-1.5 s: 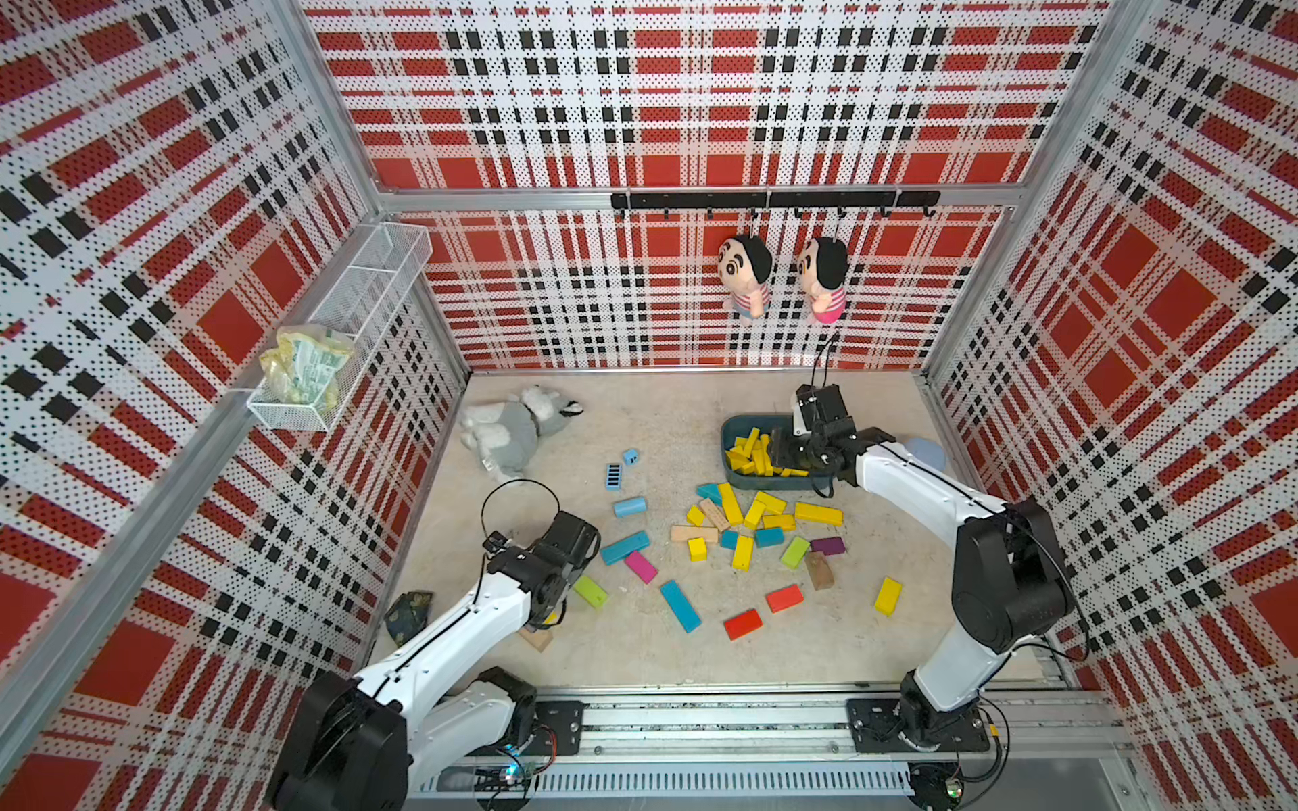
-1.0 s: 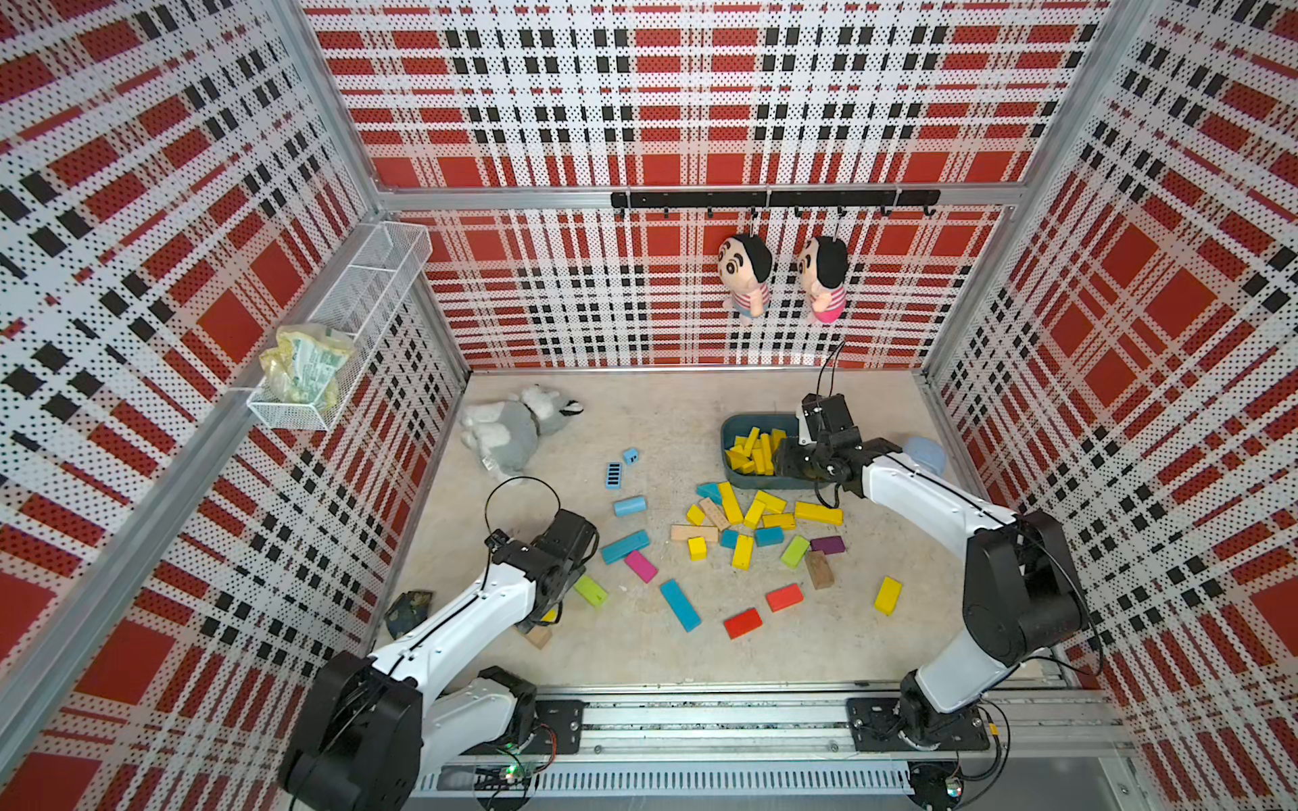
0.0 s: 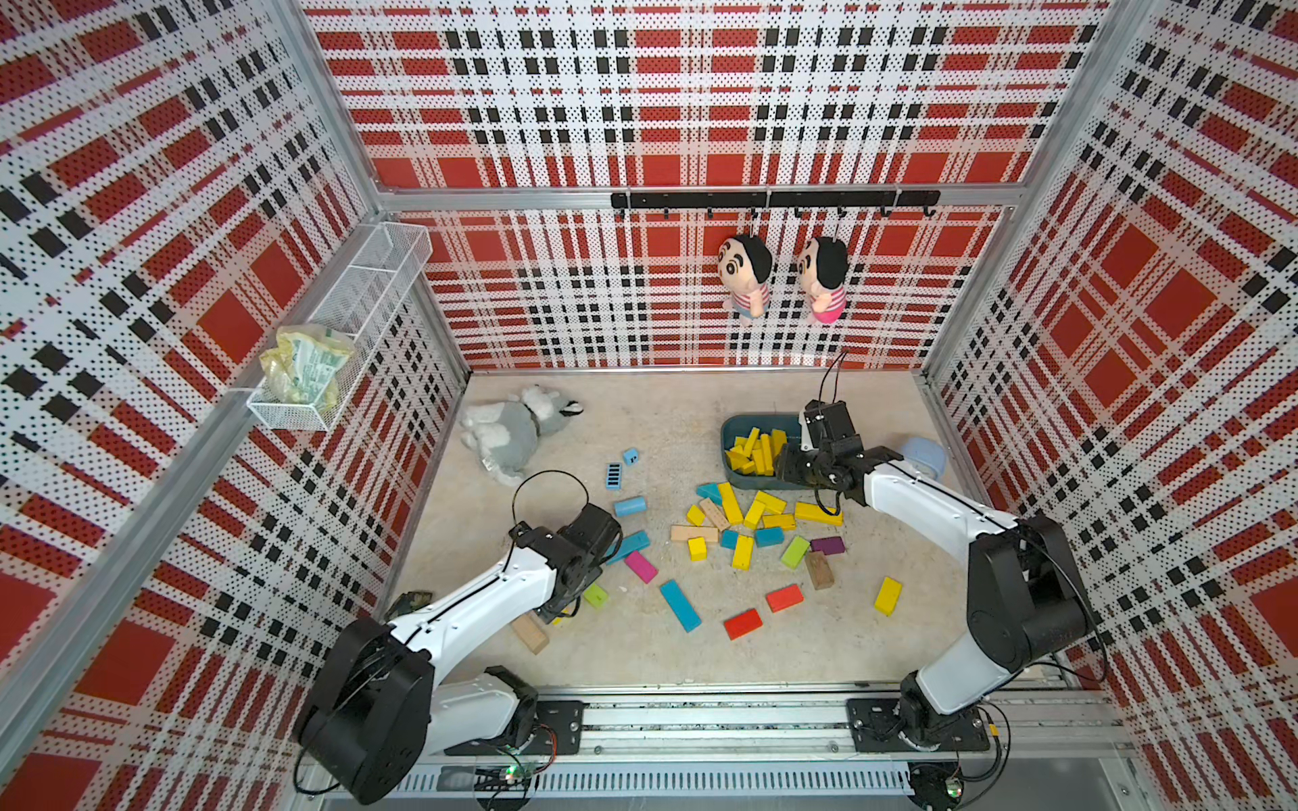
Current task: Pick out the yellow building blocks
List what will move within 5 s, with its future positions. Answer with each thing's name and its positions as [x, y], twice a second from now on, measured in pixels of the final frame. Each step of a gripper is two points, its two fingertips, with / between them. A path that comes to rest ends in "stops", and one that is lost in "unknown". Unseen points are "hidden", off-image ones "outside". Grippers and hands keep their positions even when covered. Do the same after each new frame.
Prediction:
yellow block: [564, 608] hidden hidden hidden [723, 463] [740, 467] [750, 465] [774, 458] [796, 451] stops
robot's left gripper: [544, 603]/[576, 573] [542, 629]/[571, 603] [559, 596]/[573, 584] [651, 488]/[662, 481] [730, 453]/[738, 453] [747, 473]/[754, 474] [741, 469]/[755, 470] [636, 456]/[670, 447] [598, 461]/[632, 442] stops
robot's right gripper: [775, 462]/[796, 466] [778, 462]/[799, 465] [779, 464]/[800, 468] [768, 439]/[791, 436] [750, 477]/[766, 444] [744, 480]/[750, 446] [741, 473]/[745, 455] [763, 441]/[777, 437] [799, 436]/[813, 439] stops

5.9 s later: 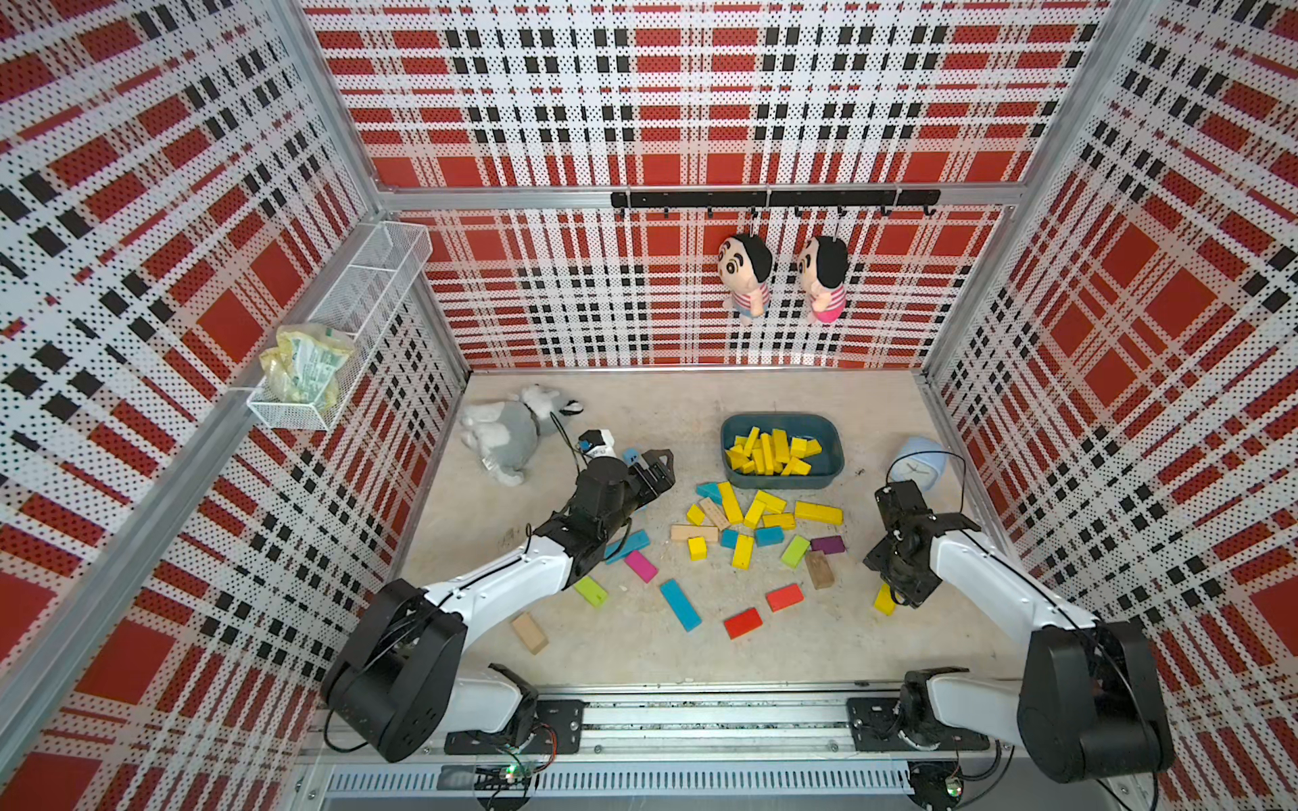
yellow rectangular block: [888, 596] [886, 595] [881, 572] [878, 539] hidden [777, 452] stops
robot's left gripper: [634, 477]/[671, 455] [633, 477]/[668, 455] [631, 477]/[667, 454] [616, 476]/[651, 451] [599, 489]/[633, 461] [602, 494]/[637, 467] [662, 513]/[704, 495] [681, 549]/[722, 537] [687, 550]/[713, 544] [686, 551]/[702, 548] [725, 474]/[743, 472]
robot's right gripper: [883, 569]/[910, 594] [877, 579]/[900, 601] [880, 582]/[893, 594] [842, 465]/[857, 471] [779, 433]/[793, 435] [768, 437]/[791, 440] [802, 473]/[828, 477] [819, 497]/[846, 502] [825, 501]/[853, 507] [831, 498]/[860, 505] [836, 494]/[865, 503]

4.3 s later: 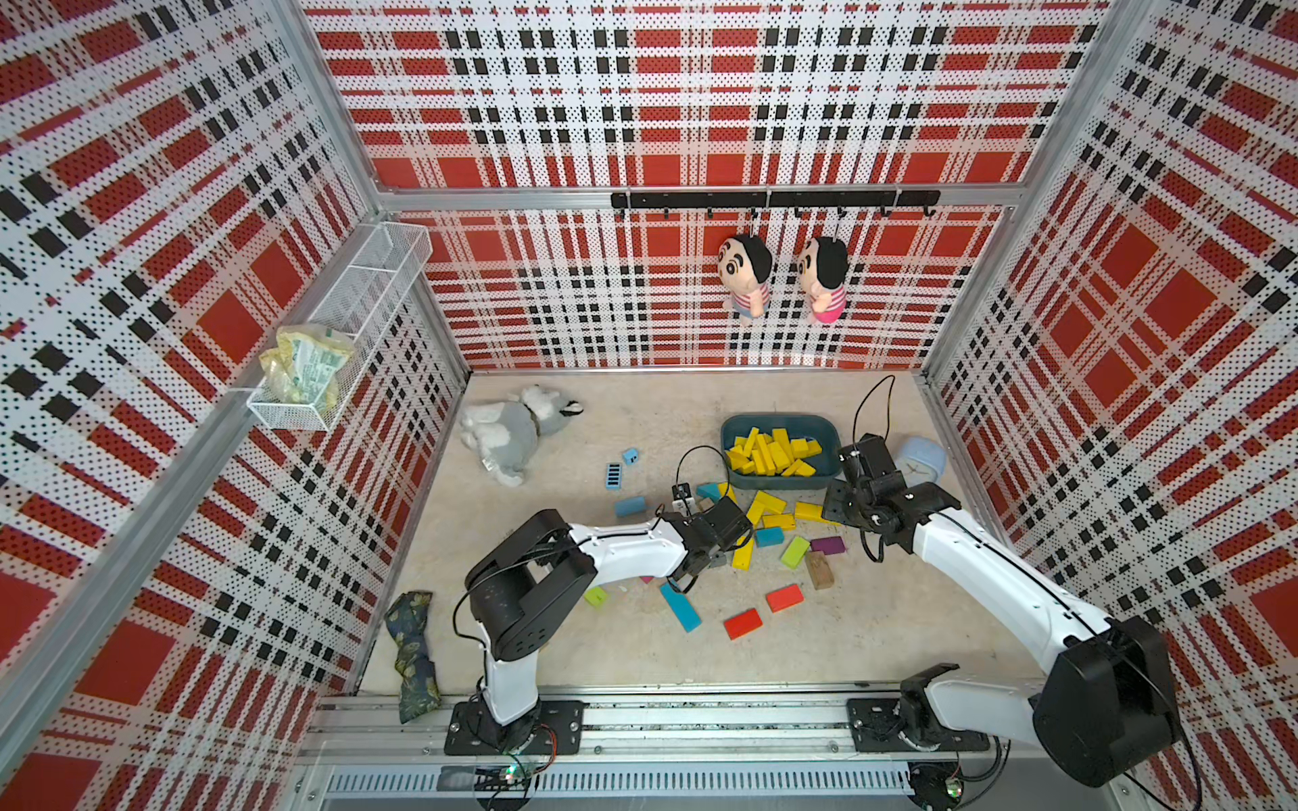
robot's left gripper: [686, 551]/[704, 547] [693, 530]/[710, 529] [744, 444]/[761, 443] [743, 459]/[758, 459] [740, 458]/[763, 457] [700, 449]/[721, 442] [639, 481]/[656, 470] [630, 477]/[645, 467] stops
robot's right gripper: [828, 499]/[857, 506] [835, 497]/[864, 505] [835, 488]/[863, 497] [834, 491]/[862, 500] [832, 490]/[860, 498] [759, 501]/[785, 507] [741, 502]/[762, 509] [748, 506]/[767, 514] [750, 508]/[762, 513] [754, 504]/[766, 509] [770, 452]/[783, 456]

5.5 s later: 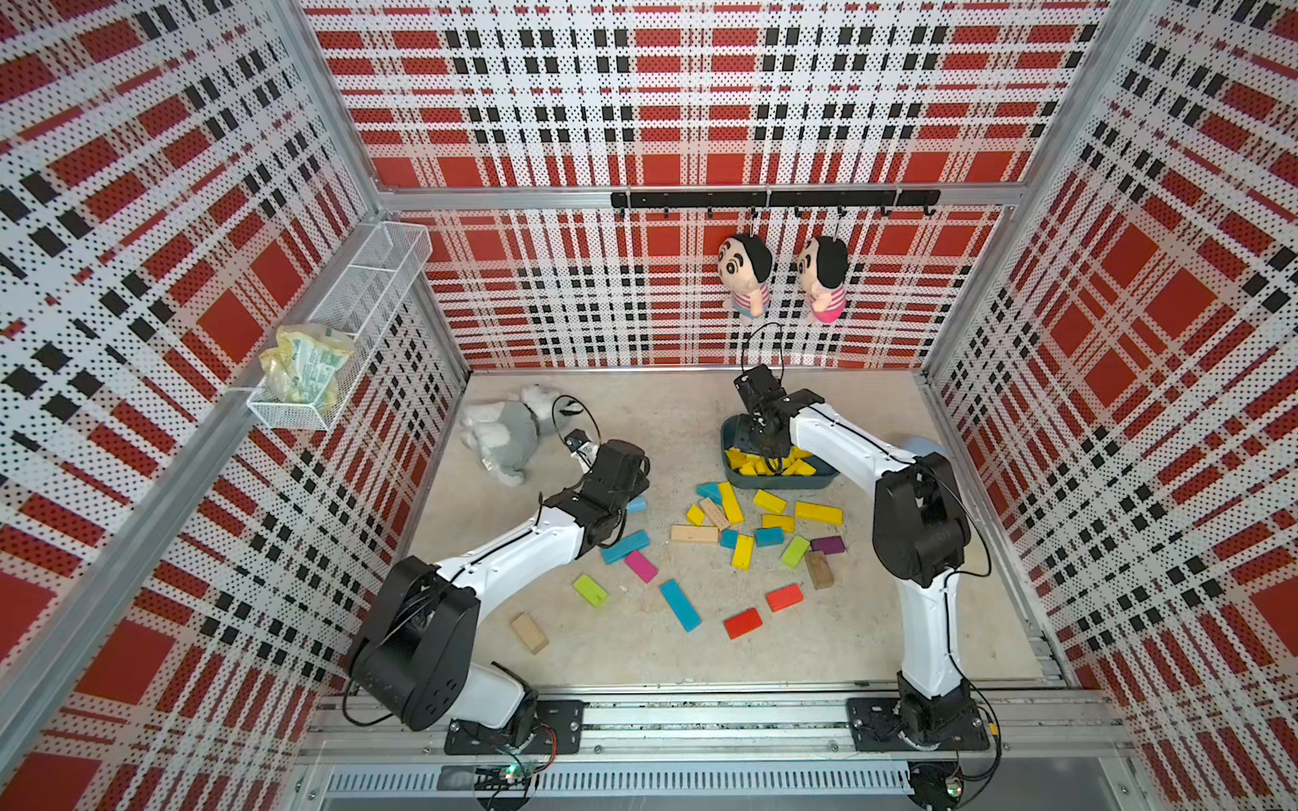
robot's left gripper: [614, 478]/[631, 466] [613, 478]/[632, 466] [663, 484]/[690, 478] [678, 508]/[706, 505] [674, 487]/[700, 506] [683, 483]/[688, 516] [698, 489]/[695, 523] [690, 512]/[690, 544] [699, 505]/[701, 532] stops
robot's right gripper: [748, 443]/[759, 446] [741, 447]/[762, 450] [779, 467]/[804, 473] [793, 490]/[818, 496] [798, 492]/[824, 498] [804, 493]/[830, 499] [811, 501]/[838, 506] stops

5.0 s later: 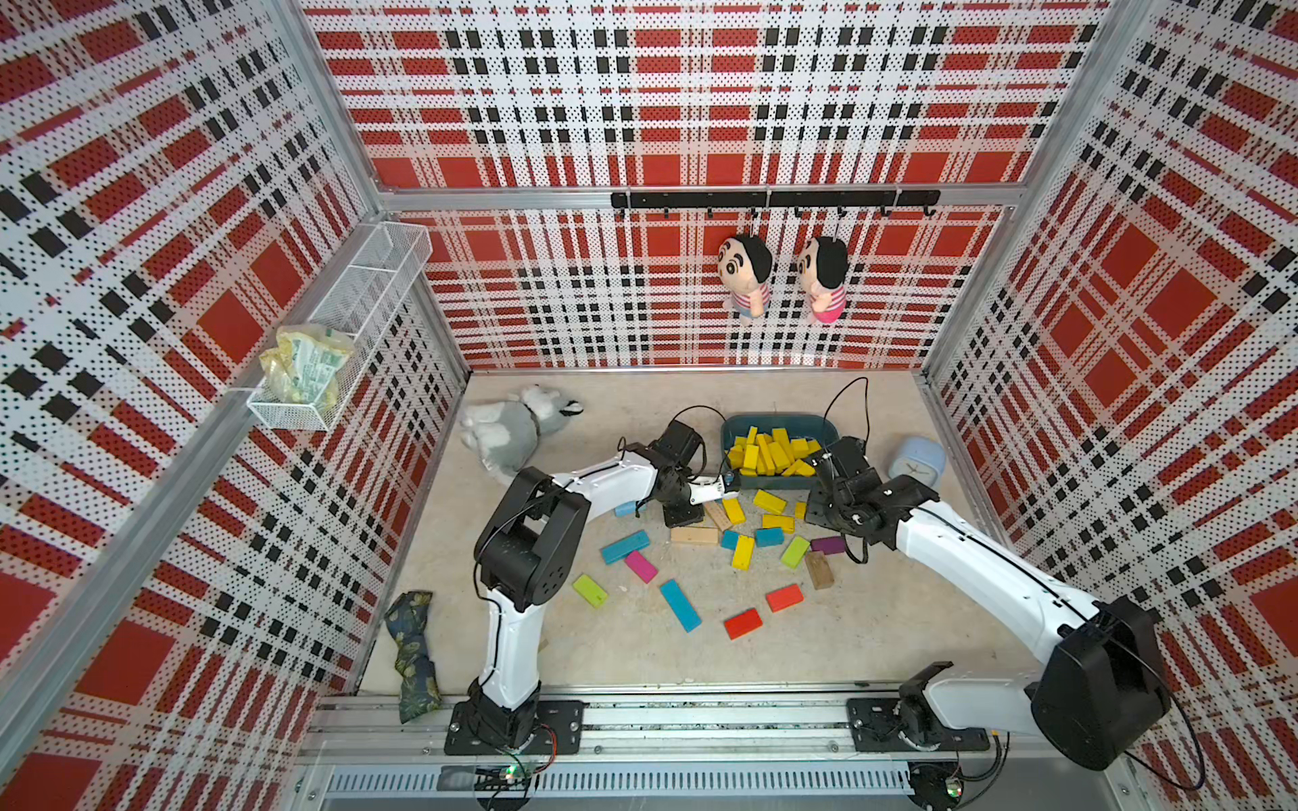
robot's left gripper: [697, 506]/[700, 521] [694, 505]/[698, 519] [715, 463]/[723, 475] [749, 426]/[761, 433] [744, 424]/[757, 428] [733, 430]/[757, 436] [717, 402]/[745, 406] [678, 438]/[705, 438] [666, 425]/[694, 424] [651, 419]/[679, 417] [638, 413]/[665, 410]
robot's right gripper: [813, 505]/[838, 512] [812, 504]/[838, 511] [812, 502]/[837, 509] [820, 501]/[847, 508] [822, 502]/[848, 510] [822, 502]/[848, 510] [815, 514]/[841, 512] [813, 514]/[832, 495] [809, 512]/[818, 489] [806, 526]/[813, 506] [806, 521]/[810, 508]

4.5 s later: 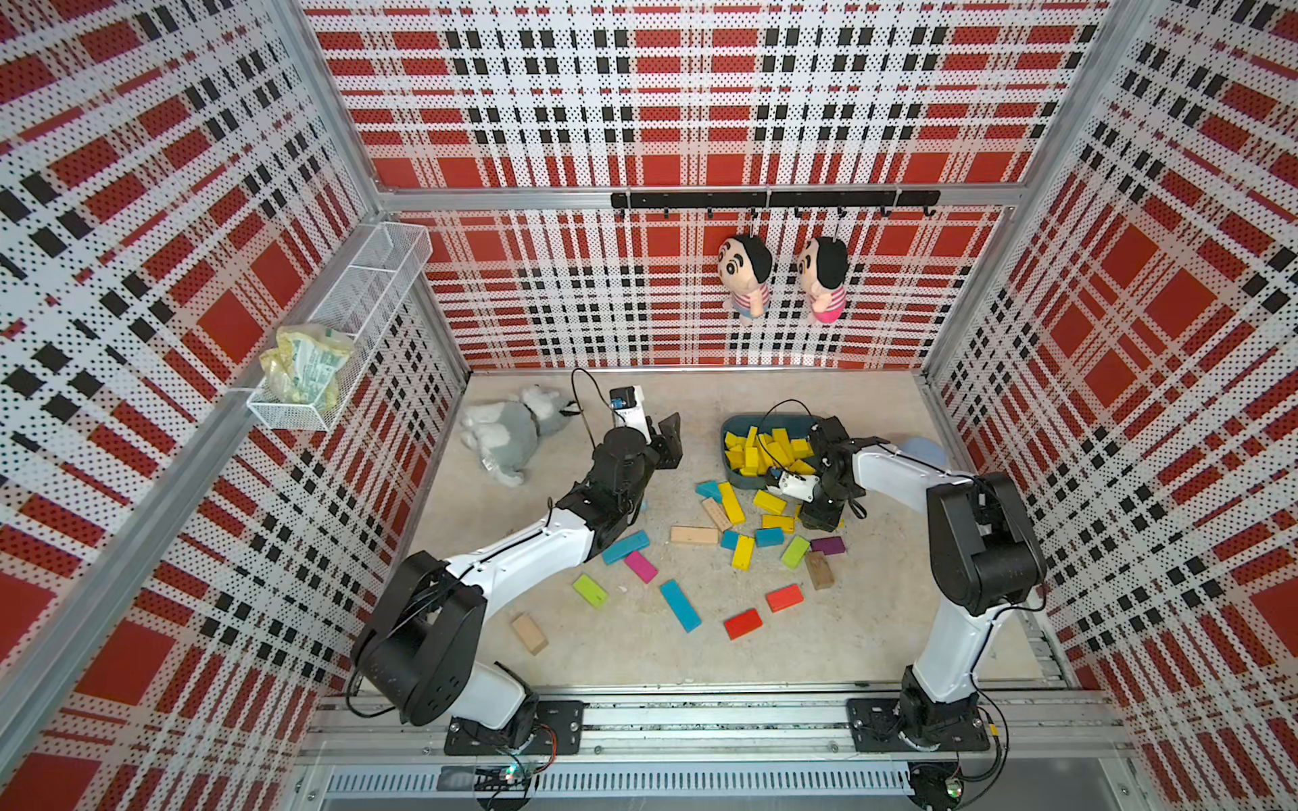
long yellow block: [817, 513] [821, 516] [815, 505] [795, 456] [785, 448] stops
robot's left gripper: [651, 419]/[679, 417] [638, 413]/[665, 410] [627, 403]/[654, 401] [590, 412]/[621, 405] [550, 429]/[579, 416] [505, 438]/[551, 412] [534, 459]/[574, 433] [698, 533]/[742, 533] [729, 557]/[764, 563] [731, 557]/[754, 561] [727, 559]/[743, 563]
robot's right gripper: [806, 526]/[813, 506] [806, 521]/[810, 508] [801, 509]/[805, 496] [772, 430]/[786, 427] [767, 433]/[781, 432] [764, 434]/[789, 433] [735, 517]/[760, 512] [802, 518]/[829, 525] [825, 522]/[852, 532] stops

